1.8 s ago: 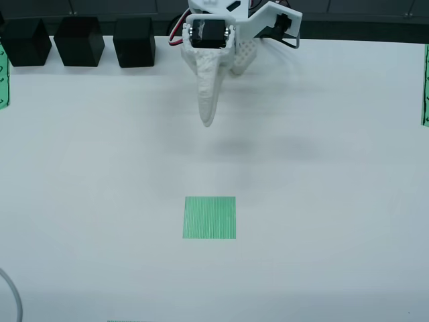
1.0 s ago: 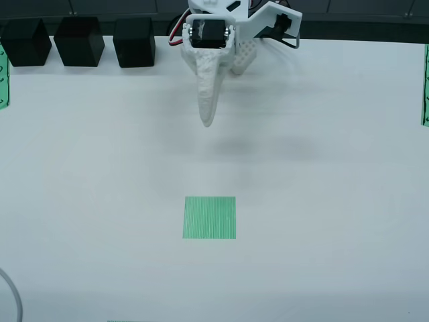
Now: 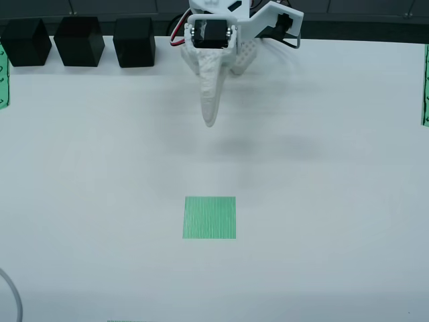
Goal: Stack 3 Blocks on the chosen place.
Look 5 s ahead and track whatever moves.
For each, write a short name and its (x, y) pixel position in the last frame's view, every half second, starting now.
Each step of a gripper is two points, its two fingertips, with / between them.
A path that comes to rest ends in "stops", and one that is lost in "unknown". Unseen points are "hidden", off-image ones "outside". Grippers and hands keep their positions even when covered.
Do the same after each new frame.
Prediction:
black cube: (134, 42) (134, 42) (134, 42) (134, 42) (134, 42) (134, 42) (134, 43) (134, 43) (122, 55) (102, 75) (82, 94)
white gripper: (209, 127)/(210, 123) (211, 127)/(212, 123) (158, 98)/(159, 94) (104, 69)/(107, 65) (81, 45)/(85, 37) (89, 36)/(96, 19) (109, 43)/(116, 17) (126, 49)/(130, 22) (122, 64)/(125, 36) (104, 85)/(108, 56) (86, 106)/(91, 75)

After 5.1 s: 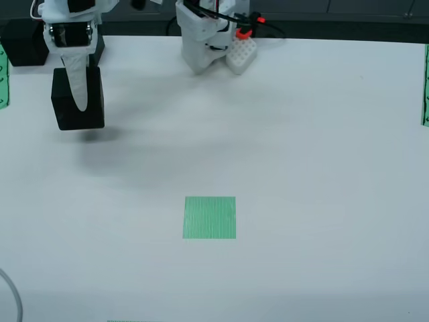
black cube: (78, 98) (131, 165) (187, 197) (200, 205) (213, 206) stops
white gripper: (82, 111)/(87, 79) (134, 185)/(136, 147) (194, 219)/(191, 177) (206, 231)/(204, 187) (220, 232)/(216, 187) (221, 235)/(216, 185) (213, 223)/(207, 169) (165, 153)/(163, 100) (122, 89)/(124, 42) (102, 52)/(108, 24) (91, 29)/(98, 4)

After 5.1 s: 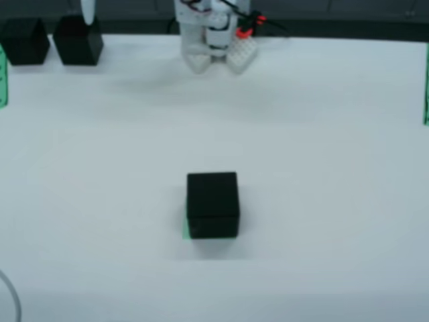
black cube: (79, 42) (79, 42) (79, 42) (84, 41) (65, 46) (12, 61) (86, 103) (160, 144) (206, 171) (210, 176) (212, 178)
white gripper: (88, 24)/(96, 0) (68, 38)/(78, 10) (73, 54)/(80, 26) (81, 51)/(87, 23) (63, 57)/(71, 27) (7, 74)/(21, 42) (89, 117)/(91, 82) (170, 160)/(161, 123) (220, 187)/(202, 147) (224, 192)/(202, 148) (209, 160)/(184, 125)

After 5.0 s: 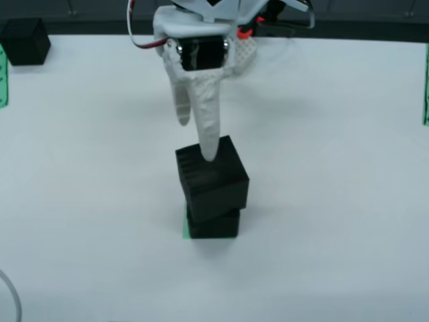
black cube: (26, 42) (26, 42) (26, 42) (26, 42) (26, 42) (20, 44) (25, 48) (44, 53) (88, 69) (172, 126) (213, 141)
white gripper: (209, 160)/(184, 125) (83, 66)/(86, 34) (52, 36)/(62, 11) (33, 44)/(42, 19) (26, 51)/(34, 25) (23, 53)/(29, 27) (32, 54)/(31, 29) (59, 53)/(40, 29) (117, 64)/(69, 38) (210, 117)/(137, 104) (251, 129)/(174, 125)

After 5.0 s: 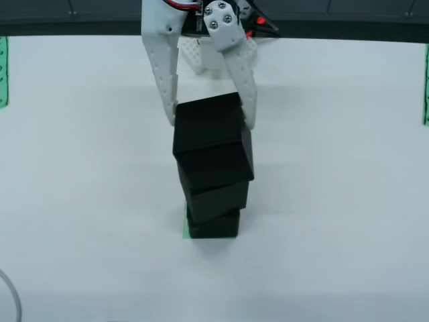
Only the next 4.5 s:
black cube: (213, 141) (201, 142) (188, 143) (187, 144) stops
white gripper: (251, 129)/(174, 125) (238, 130)/(162, 125) (224, 125)/(153, 120) (213, 95)/(165, 93) (202, 64)/(176, 66) (196, 61)/(187, 64) (198, 99)/(194, 98) (199, 130)/(200, 126) stops

